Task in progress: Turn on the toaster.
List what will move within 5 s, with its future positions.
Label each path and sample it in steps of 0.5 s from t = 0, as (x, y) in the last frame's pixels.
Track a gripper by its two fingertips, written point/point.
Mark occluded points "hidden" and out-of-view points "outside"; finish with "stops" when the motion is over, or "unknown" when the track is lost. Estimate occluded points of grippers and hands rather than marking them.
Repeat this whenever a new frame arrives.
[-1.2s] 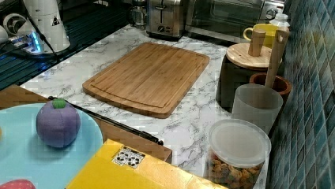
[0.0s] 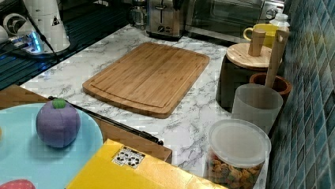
toaster lever: (160, 7) (160, 7) (160, 7) (160, 7) (160, 7) (160, 7) (160, 9) (160, 12) (159, 15) (159, 21) (159, 22)
black robot gripper: outside outside outside outside outside outside outside outside (157, 13)/(161, 13) (157, 18)/(162, 19) (157, 19)/(162, 20)

